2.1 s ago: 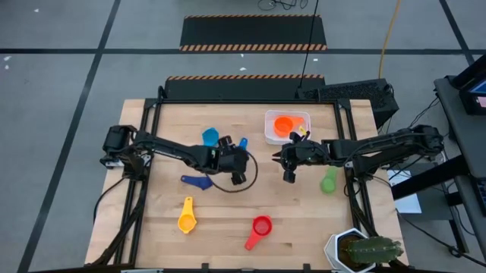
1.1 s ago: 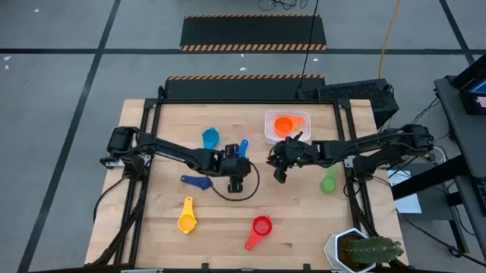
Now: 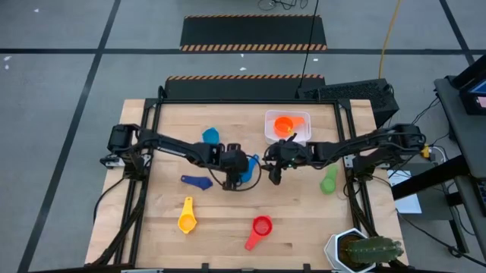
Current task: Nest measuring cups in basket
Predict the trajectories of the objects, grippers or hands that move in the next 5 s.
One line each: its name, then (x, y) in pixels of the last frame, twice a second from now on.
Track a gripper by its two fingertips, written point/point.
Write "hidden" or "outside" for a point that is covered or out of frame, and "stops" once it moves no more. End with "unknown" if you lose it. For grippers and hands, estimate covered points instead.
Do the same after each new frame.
blue measuring cup: (247, 170) (245, 175) (245, 176) (244, 176) (243, 176) (243, 176) (241, 178) (245, 173) (254, 162) (264, 149) (269, 145)
robot's left gripper: (242, 166)/(241, 176) (243, 170)/(240, 180) (242, 172)/(240, 183) (238, 179)/(236, 189) (235, 177)/(234, 187) (235, 176)/(233, 187) (235, 176)/(233, 187) (234, 168)/(234, 180) (239, 154)/(241, 166) (245, 145)/(248, 157) (246, 144)/(248, 155)
robot's right gripper: (260, 166)/(262, 160) (261, 176)/(262, 169) (259, 168)/(263, 163) (255, 168)/(259, 164) (252, 166)/(257, 163) (252, 165)/(256, 162) (251, 165)/(252, 165) (250, 161)/(250, 161) (264, 143)/(264, 143) (278, 130)/(278, 130) (295, 135)/(295, 135)

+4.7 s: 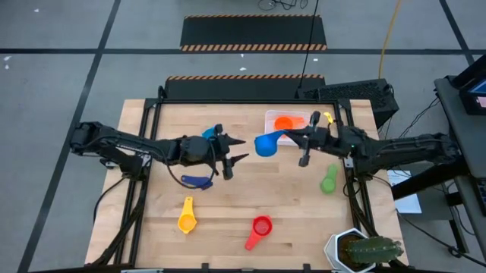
robot's left gripper: (246, 144)/(249, 156) (250, 146)/(252, 158) (255, 147)/(257, 159) (258, 146)/(260, 159) (264, 148)/(266, 161) (263, 147)/(265, 159) (261, 149)/(262, 156) (261, 147)/(262, 154) (261, 150)/(261, 151) (253, 147)/(253, 147) (250, 147)/(250, 147)
robot's right gripper: (284, 132)/(284, 132) (295, 137)/(295, 137) (295, 137)/(295, 137) (295, 137)/(295, 137) (295, 138)/(295, 138) (295, 137)/(295, 137) (295, 138)/(295, 138) (296, 137)/(296, 137) (295, 136)/(295, 136) (291, 135)/(293, 130) (289, 139)/(292, 131)

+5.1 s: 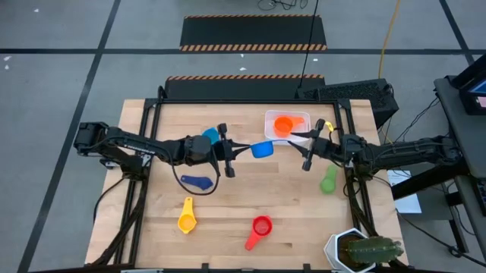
blue measuring cup: (265, 148) (266, 148) (266, 148) (268, 142) (269, 138) (269, 139) (269, 140) (269, 142) (267, 140) (260, 130) (260, 135)
robot's left gripper: (250, 147)/(250, 147) (250, 147)/(250, 147) (250, 144)/(251, 150) (242, 138)/(244, 146) (251, 142)/(252, 151) (254, 141)/(254, 149) (256, 138)/(256, 153) (263, 142)/(261, 151) (261, 148)/(261, 149) (256, 140)/(256, 140) (254, 146)/(254, 147)
robot's right gripper: (288, 140)/(291, 133) (288, 141)/(288, 141) (289, 140)/(289, 140) (291, 134)/(291, 134) (291, 132)/(291, 132) (291, 134)/(291, 134) (290, 136)/(290, 136) (290, 136)/(290, 136) (290, 136)/(290, 135) (289, 145)/(291, 138) (270, 150)/(271, 143)

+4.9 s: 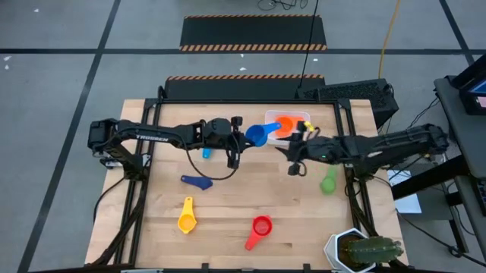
blue measuring cup: (260, 133) (260, 143) (259, 143) (259, 144) (260, 145) (268, 134) (277, 124) (284, 117) (286, 120) (286, 124) (286, 124)
robot's left gripper: (255, 144)/(255, 144) (253, 153)/(253, 153) (253, 154)/(253, 155) (253, 155)/(253, 155) (254, 154)/(254, 155) (253, 140)/(253, 149) (247, 137)/(247, 146) stops
robot's right gripper: (276, 147)/(277, 140) (260, 159)/(259, 149) (262, 157)/(261, 150) (260, 157)/(258, 152) (259, 156)/(259, 156) (266, 147)/(266, 147) (276, 133)/(276, 133) (282, 127)/(282, 127) (286, 129)/(286, 129) (288, 131)/(286, 127) (290, 132)/(289, 127)

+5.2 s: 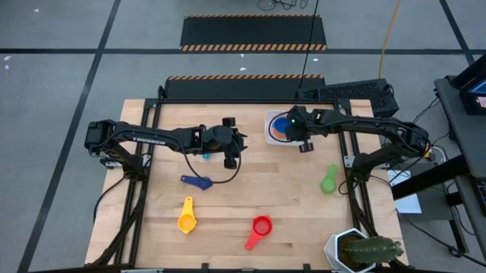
red measuring cup: (260, 231) (260, 231) (260, 231) (260, 231) (260, 231) (260, 231) (260, 231) (260, 231) (260, 231) (264, 222) (266, 187)
robot's left gripper: (247, 136)/(247, 146) (247, 137)/(247, 146) (247, 137)/(248, 146) (248, 136)/(248, 146) (248, 137)/(249, 146) (251, 161)/(250, 171) (247, 189)/(243, 198) (255, 213)/(248, 219) (257, 223)/(249, 226) (257, 222)/(253, 224) (263, 190)/(262, 191)
robot's right gripper: (295, 133)/(294, 129) (296, 134)/(296, 134) (299, 134)/(299, 134) (300, 125)/(300, 125) (296, 125)/(296, 125) (286, 148)/(286, 148) (281, 165)/(281, 165) (283, 176)/(283, 176) (284, 176)/(284, 176) (284, 176)/(284, 176) (284, 162)/(284, 162)

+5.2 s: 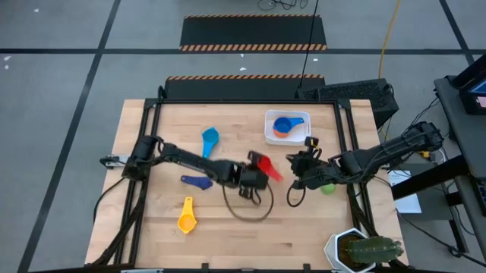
red measuring cup: (266, 167) (263, 150) (265, 143) (267, 141) (269, 143) (272, 135) (274, 128) stops
robot's left gripper: (260, 171)/(260, 172) (258, 156)/(258, 156) (262, 148)/(262, 149) (264, 153)/(264, 153) (266, 150)/(266, 150) (271, 136)/(271, 137) (275, 134)/(275, 134) (273, 134)/(273, 134) (272, 132)/(273, 133) stops
robot's right gripper: (287, 155)/(287, 154) (289, 151)/(291, 146) (286, 153)/(288, 146) (283, 151)/(284, 145) (281, 147)/(281, 144) (277, 138)/(283, 128) (282, 133)/(286, 122) (279, 133)/(281, 123) (277, 132)/(280, 121) (278, 130)/(280, 124) (280, 128)/(281, 123)

